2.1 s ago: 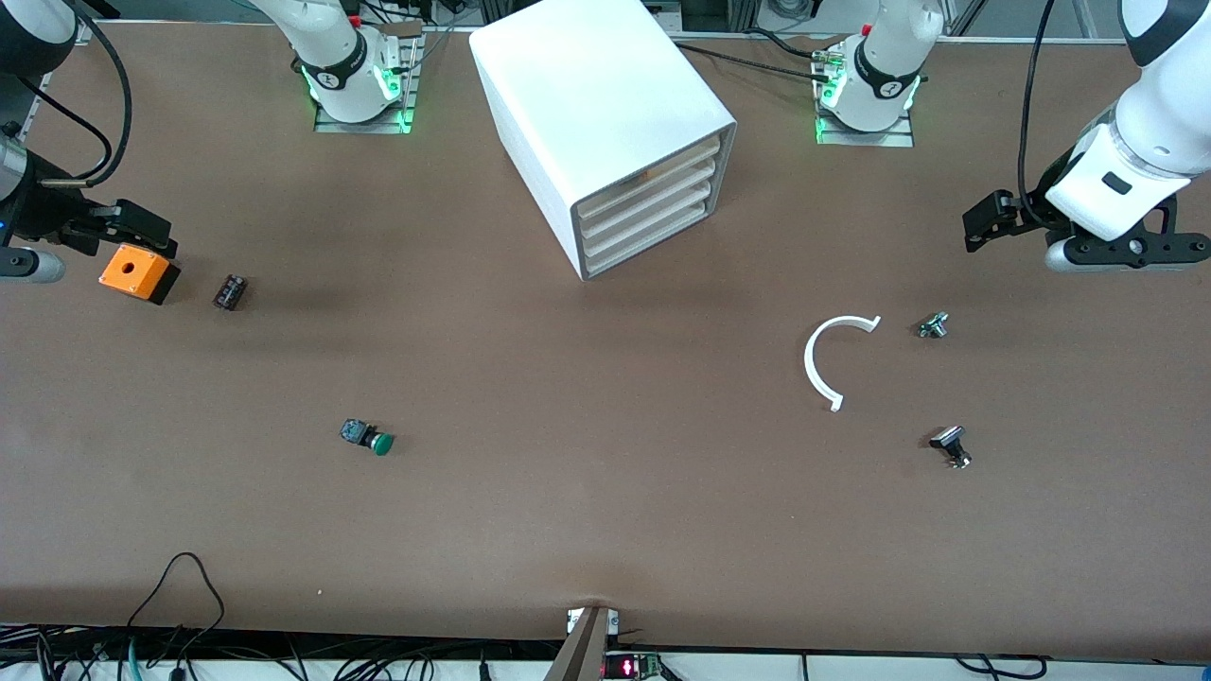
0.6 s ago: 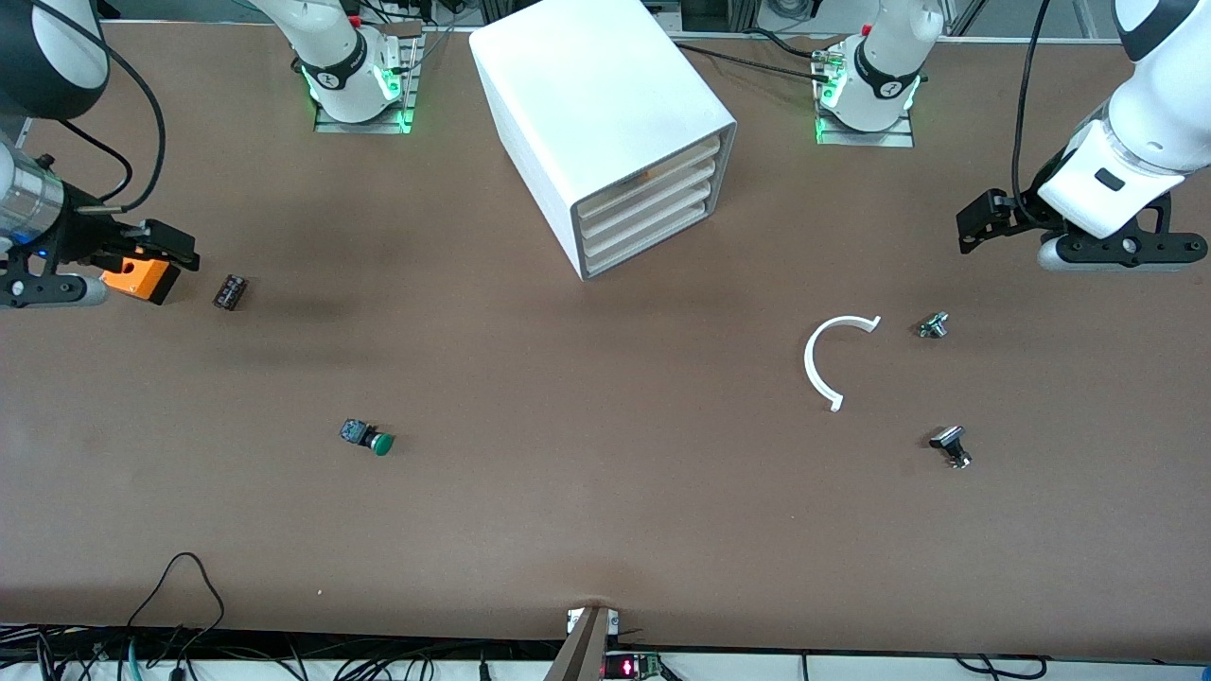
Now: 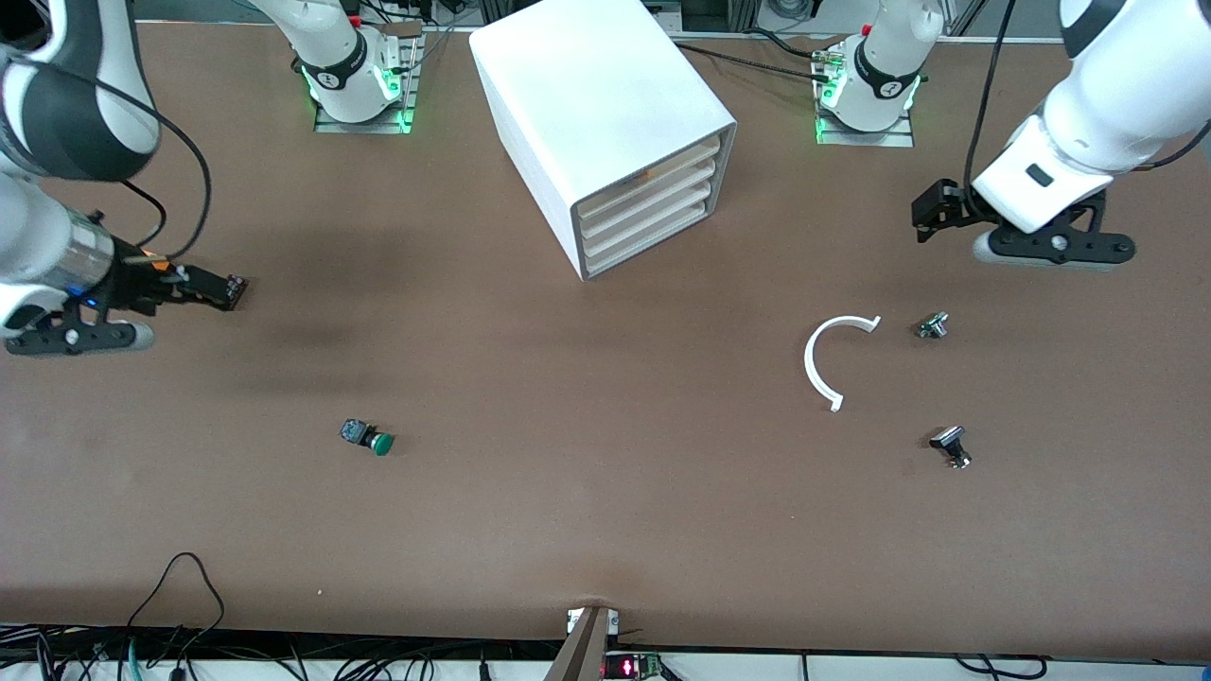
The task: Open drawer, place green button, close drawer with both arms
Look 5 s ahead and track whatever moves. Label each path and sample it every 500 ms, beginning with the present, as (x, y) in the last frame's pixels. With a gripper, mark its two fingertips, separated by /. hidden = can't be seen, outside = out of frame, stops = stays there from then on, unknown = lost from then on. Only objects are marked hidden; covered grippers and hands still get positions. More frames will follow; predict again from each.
white drawer: (621, 193) (621, 193) (621, 193) (621, 193) (621, 193) (621, 193) (626, 199) (644, 220) (662, 241) (675, 257) (675, 257)
robot's left gripper: (921, 236)/(997, 240) (860, 247)/(924, 259) (773, 257)/(821, 266) (708, 249)/(746, 257) (676, 238)/(709, 246) (646, 212)/(678, 221) (632, 212)/(656, 217) (651, 233)/(660, 236) (688, 281)/(697, 285) (716, 307)/(748, 320) (777, 309)/(819, 328)
robot's right gripper: (156, 310)/(223, 305) (204, 374)/(264, 356) (254, 406)/(306, 375) (299, 436)/(337, 394) (319, 442)/(352, 398) (335, 448)/(366, 405) (341, 451)/(369, 412) (351, 443)/(364, 424) (355, 455)/(369, 435) (361, 447)/(377, 426) (371, 443)/(389, 423)

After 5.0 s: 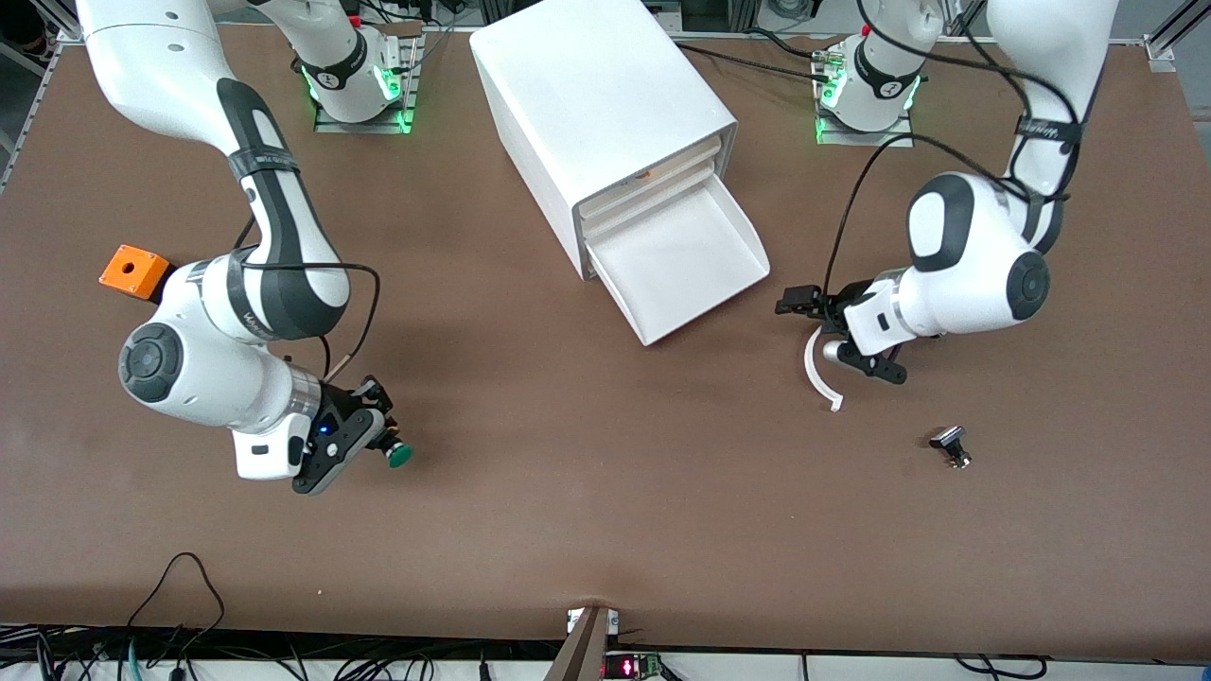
green button: (388, 448) (491, 411) (609, 344) (677, 289) stops
robot's left gripper: (778, 309)/(820, 327) (872, 286)/(930, 312) (948, 285)/(1015, 308) (946, 282)/(1016, 295) (945, 286)/(1015, 292) (947, 287)/(1017, 293) (951, 281)/(1020, 286) (951, 281)/(1020, 286) (946, 280)/(1015, 286) (946, 272)/(1014, 277) (902, 311)/(959, 314)
robot's right gripper: (371, 443)/(389, 423) (464, 416)/(480, 394) (581, 348)/(590, 325) (649, 314)/(652, 291) (669, 301)/(666, 279) (662, 300)/(656, 280) (666, 302)/(658, 273) (678, 305)/(669, 259) (622, 329)/(638, 275) (541, 361)/(586, 322) (470, 367)/(527, 355)

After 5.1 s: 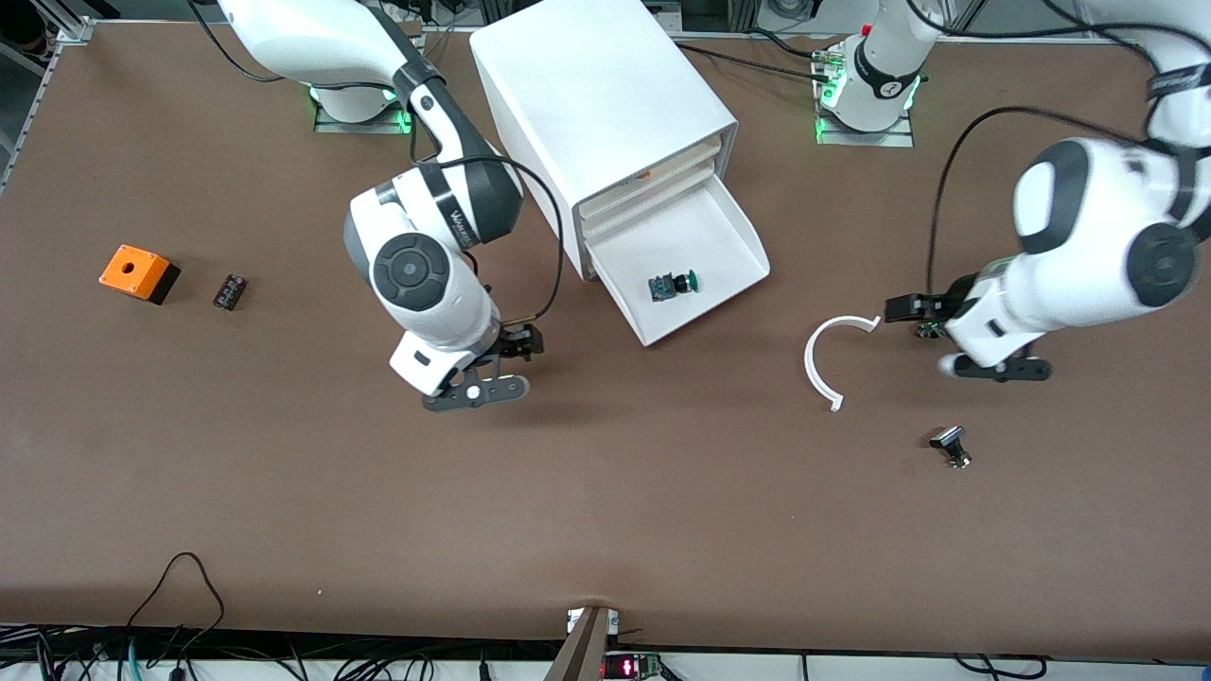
green button: (674, 286) (674, 286) (674, 286) (666, 274) (647, 246) hidden hidden hidden hidden hidden hidden
white drawer: (675, 257) (675, 257) (675, 257) (668, 246) (646, 216) (621, 193) stops
robot's left gripper: (885, 317)/(941, 320) (777, 352)/(827, 348) (730, 340)/(778, 330) (696, 314)/(741, 302) (674, 276)/(719, 263) (648, 239)/(692, 226) (650, 235)/(695, 222) (707, 282)/(754, 267) (820, 279)/(876, 271) (937, 261)/(1003, 268) (986, 225)/(1062, 228)
robot's right gripper: (461, 365)/(520, 357) (269, 377)/(330, 390) (157, 330)/(219, 345) (113, 300)/(185, 313) (73, 269)/(152, 277) (91, 256)/(164, 264) (76, 262)/(148, 271) (72, 256)/(144, 266) (72, 225)/(144, 231) stops

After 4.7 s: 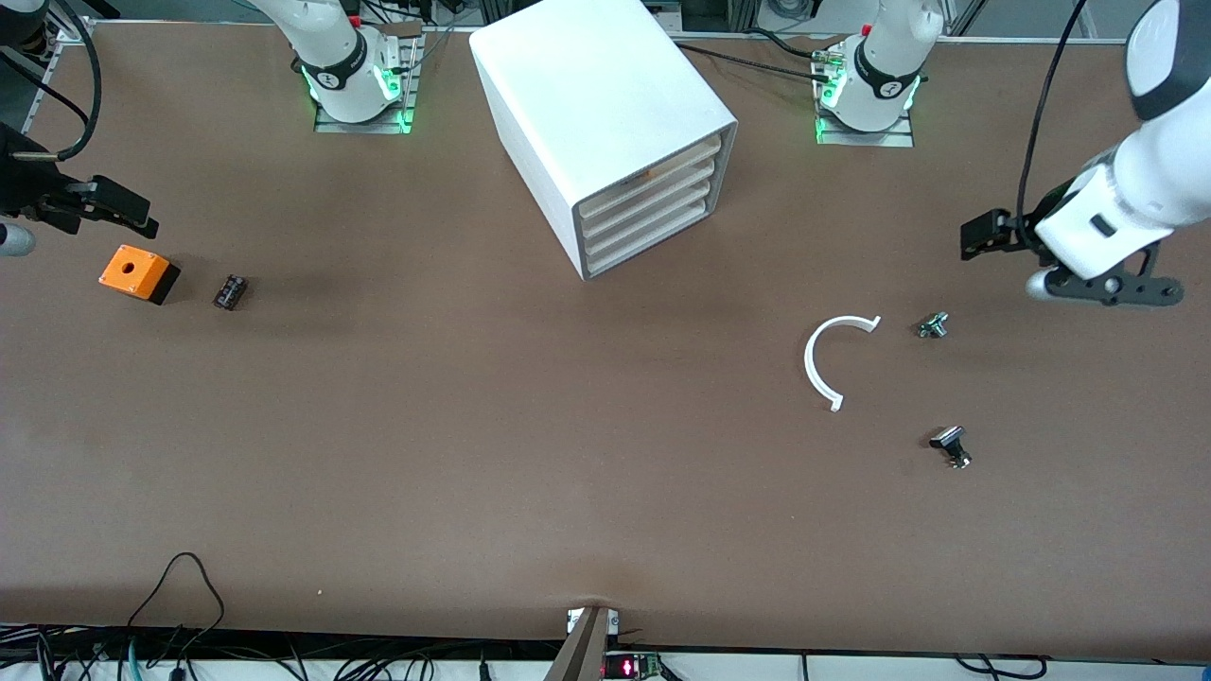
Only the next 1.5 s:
robot's left gripper: (962, 254)/(1033, 261) (984, 225)/(1060, 227) (987, 228)/(1062, 228) (988, 235)/(1063, 234)

